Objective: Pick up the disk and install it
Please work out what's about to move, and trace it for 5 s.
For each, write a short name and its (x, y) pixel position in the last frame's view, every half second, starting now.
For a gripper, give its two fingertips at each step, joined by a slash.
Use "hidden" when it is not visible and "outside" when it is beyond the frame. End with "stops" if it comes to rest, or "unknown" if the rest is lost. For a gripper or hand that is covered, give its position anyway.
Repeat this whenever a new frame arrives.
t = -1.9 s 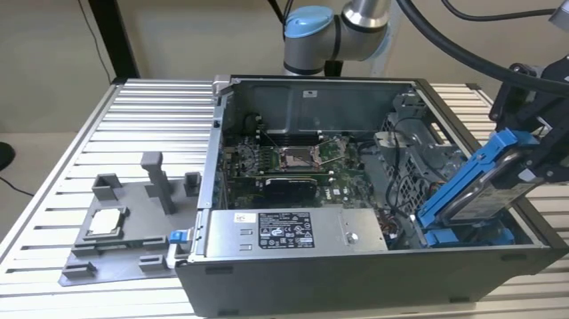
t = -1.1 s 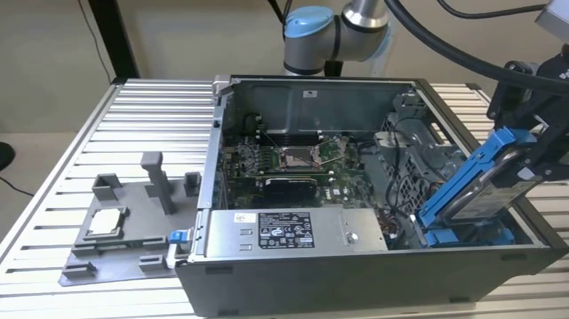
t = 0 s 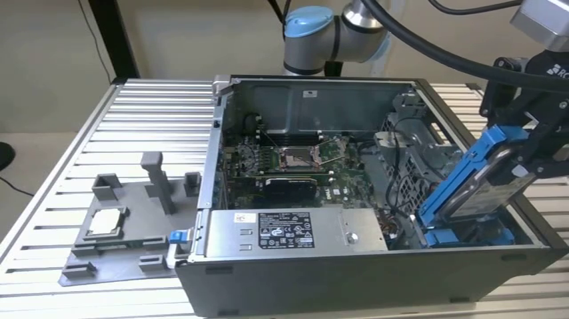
gripper: (490, 168)/(490, 168) (485, 170)/(485, 170) (488, 175)/(488, 175) (488, 176)/(488, 176) (492, 177)/(492, 177) (493, 177)/(493, 177) (491, 179)/(491, 179) (488, 183)/(488, 183) (487, 184)/(487, 184) (487, 183)/(487, 183) (494, 180)/(494, 180)

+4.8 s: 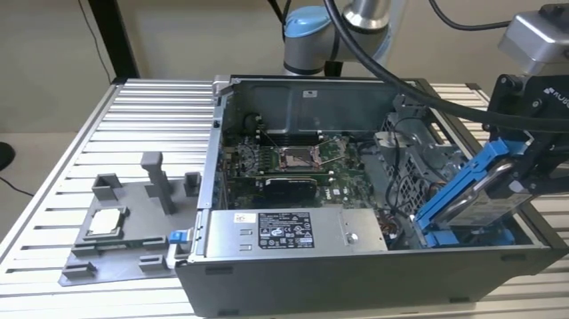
hard disk in blue caddy: (485, 185) (492, 180) (500, 174) (501, 170) (499, 169) (495, 172) (490, 175) (486, 177) (482, 180) (479, 183) (477, 187)
gripper: (490, 182)/(490, 182) (499, 175)/(499, 175) (508, 167)/(508, 167) (511, 163)/(511, 163) (505, 162)/(505, 162) (500, 164)/(500, 164) (497, 168)/(497, 168) (493, 170)/(493, 170) (489, 175)/(489, 175) (486, 178)/(486, 178) (482, 182)/(482, 182)

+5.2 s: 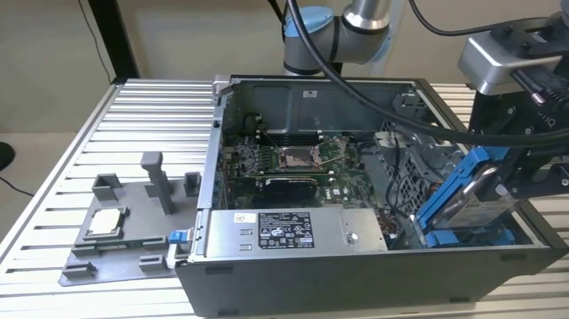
hard disk in blue caddy: (476, 188) (472, 193) (461, 206) (461, 207) (457, 213) (445, 229) stops
gripper: (481, 184)/(481, 184) (480, 185)/(480, 185) (467, 149)/(509, 212) (467, 149)/(509, 212) (467, 149)/(509, 212) (475, 138)/(520, 201) (475, 137)/(520, 200) (473, 140)/(517, 203) stops

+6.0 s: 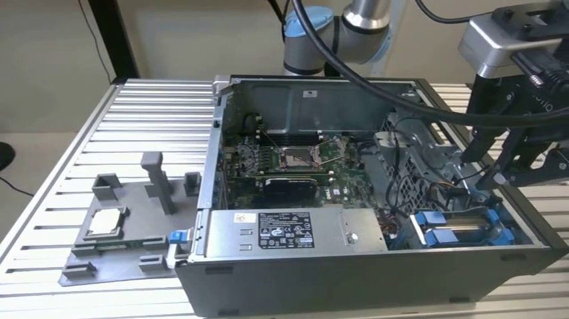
gripper: (466, 136)/(505, 197) (469, 137)/(507, 197) (470, 138)/(508, 197) (468, 141)/(504, 199) (466, 144)/(498, 201) (464, 147)/(493, 204) (463, 151)/(489, 207) (463, 154)/(485, 211) (461, 156)/(481, 212) (458, 157)/(477, 212) (457, 157)/(475, 212)

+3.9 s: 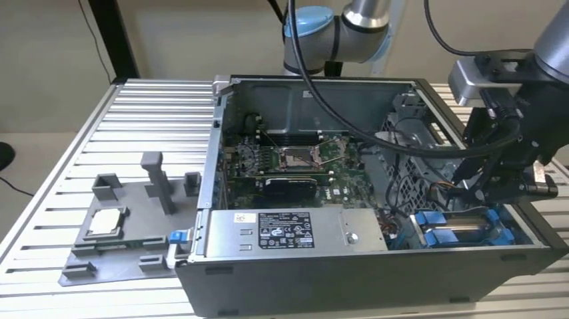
gripper: (461, 156)/(482, 212) (458, 157)/(477, 212) (457, 157)/(475, 212) (456, 156)/(473, 211) (456, 156)/(472, 211) (456, 157)/(472, 212) (456, 157)/(473, 212) (457, 157)/(473, 212) (457, 157)/(473, 212) (460, 188)/(460, 188) (459, 188)/(459, 188)

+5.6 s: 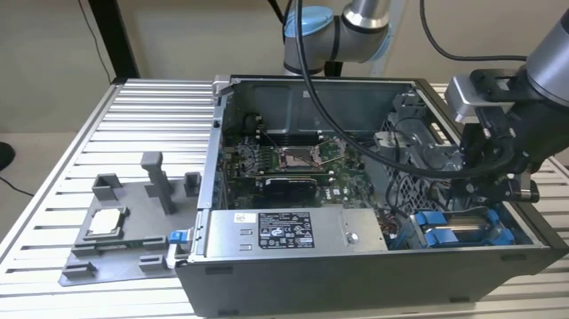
gripper: (461, 187)/(461, 187) (467, 190)/(467, 190) (468, 194)/(468, 194) (473, 196)/(473, 196) (477, 198)/(477, 198) (482, 204)/(482, 204) (479, 205)/(479, 205) stops

